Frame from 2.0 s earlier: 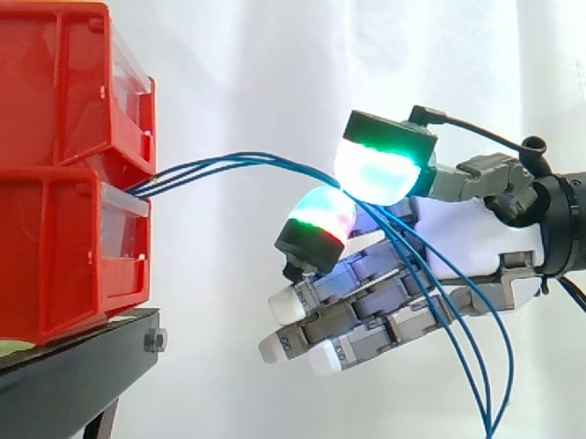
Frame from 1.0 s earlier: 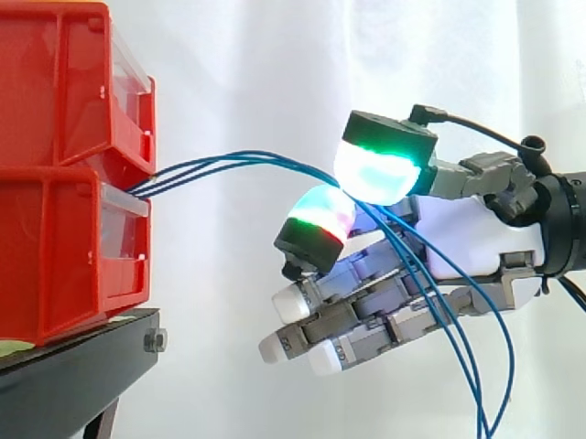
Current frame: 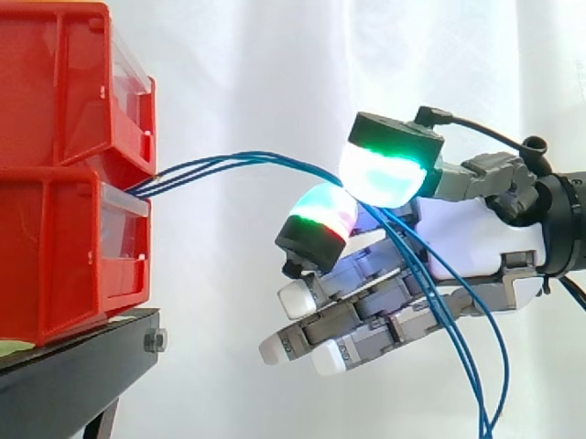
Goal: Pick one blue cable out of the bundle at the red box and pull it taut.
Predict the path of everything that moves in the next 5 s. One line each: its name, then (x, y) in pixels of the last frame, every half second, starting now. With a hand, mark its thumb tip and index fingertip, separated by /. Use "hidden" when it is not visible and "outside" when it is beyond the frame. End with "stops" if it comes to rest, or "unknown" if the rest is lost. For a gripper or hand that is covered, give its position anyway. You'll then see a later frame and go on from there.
five-fingered robot hand: (358, 189)/(337, 192) (363, 188)/(337, 187) (352, 176)/(339, 185) (349, 174)/(339, 184) (350, 177)/(337, 185) (353, 182)/(335, 187) (355, 187)/(333, 188) (356, 184)/(332, 187) (357, 179)/(332, 185) (355, 177)/(332, 183) (354, 182)/(333, 184)

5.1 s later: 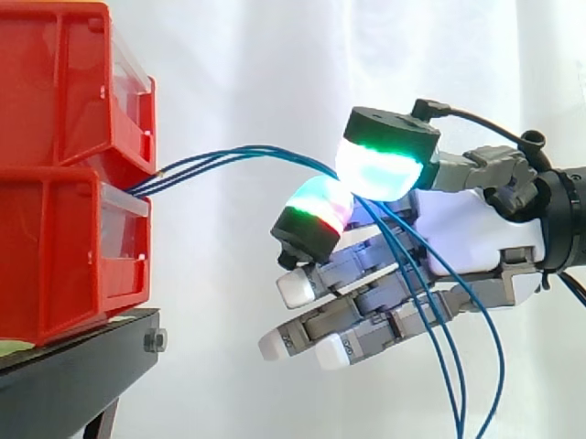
five-fingered robot hand: (354, 183)/(333, 184) (354, 185)/(333, 185) (356, 186)/(332, 184) (360, 189)/(331, 181) (357, 185)/(330, 179) (351, 178)/(331, 180) (355, 184)/(333, 184) (370, 202)/(332, 182) (355, 183)/(332, 183) (357, 187)/(331, 181) (361, 186)/(331, 180)

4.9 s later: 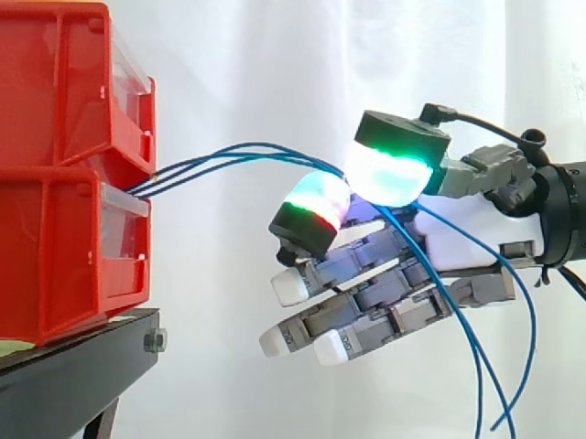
five-fingered robot hand: (363, 187)/(331, 179) (354, 185)/(332, 181) (362, 198)/(332, 180) (351, 180)/(332, 178) (353, 183)/(332, 178) (352, 180)/(332, 176) (351, 176)/(332, 175) (366, 207)/(331, 173) (364, 184)/(329, 174) (346, 164)/(333, 173) (349, 169)/(333, 174)

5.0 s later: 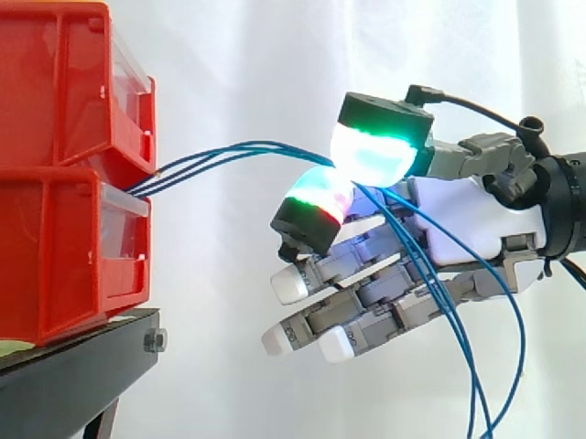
five-fingered robot hand: (349, 169)/(333, 174) (350, 173)/(332, 172) (353, 179)/(329, 169) (346, 169)/(329, 168) (340, 159)/(329, 166) (339, 156)/(330, 165) (345, 164)/(328, 165) (347, 165)/(328, 165) (344, 157)/(330, 163) stops

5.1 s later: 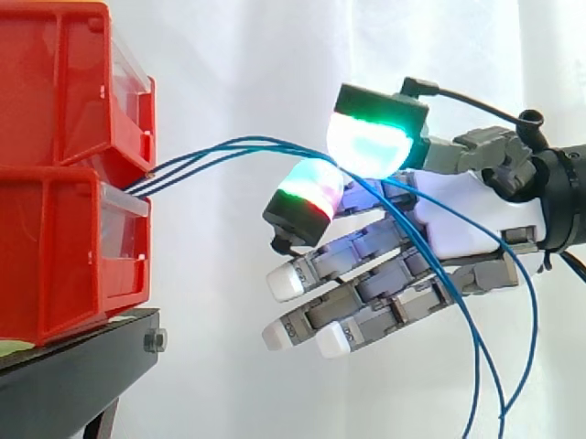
five-fingered robot hand: (345, 160)/(325, 166) (336, 154)/(324, 162) (335, 135)/(324, 163) (331, 149)/(326, 164) (333, 154)/(327, 165) (333, 148)/(328, 160) (337, 149)/(328, 160) (338, 151)/(328, 160) (337, 149)/(328, 158) (337, 146)/(326, 154) (336, 144)/(325, 151)

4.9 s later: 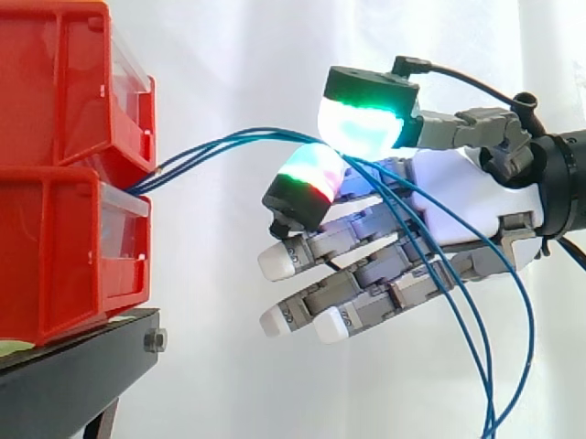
five-fingered robot hand: (336, 144)/(325, 151) (338, 144)/(325, 151) (340, 143)/(326, 152) (340, 140)/(330, 152) (334, 133)/(326, 155) (335, 145)/(328, 155) (338, 143)/(327, 151) (353, 151)/(325, 150) (344, 146)/(327, 151) (345, 151)/(327, 150) (355, 164)/(325, 149)

